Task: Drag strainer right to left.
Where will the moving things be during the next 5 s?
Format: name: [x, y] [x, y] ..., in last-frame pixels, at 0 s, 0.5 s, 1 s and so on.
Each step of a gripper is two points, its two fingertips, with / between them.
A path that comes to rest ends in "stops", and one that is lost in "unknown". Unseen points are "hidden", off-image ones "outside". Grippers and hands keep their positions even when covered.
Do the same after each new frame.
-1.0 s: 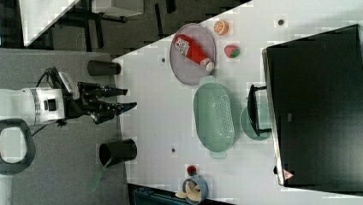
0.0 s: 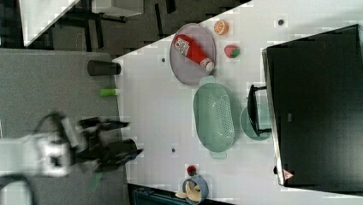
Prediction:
green oval strainer: [214, 117] [214, 117] [214, 118] [213, 118] [205, 120] [197, 121] [188, 122] [178, 123] [168, 124] [160, 125] [152, 125]
black robot gripper: [130, 123]/[143, 150] [178, 120]/[184, 145] [205, 117]/[208, 141] [215, 116]/[217, 138] [205, 116]/[208, 137] [195, 117]/[198, 137] [185, 117]/[188, 137] [177, 117]/[179, 137] [168, 118]/[169, 137] [159, 118]/[159, 136] [149, 118]/[150, 136]

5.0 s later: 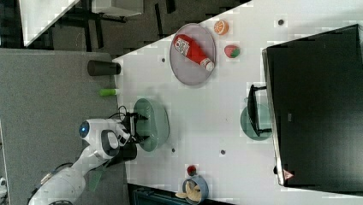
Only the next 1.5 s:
black robot gripper: [148, 118]/[149, 136] [150, 125]/[151, 143] [140, 114]/[148, 136] [128, 101]/[144, 129]

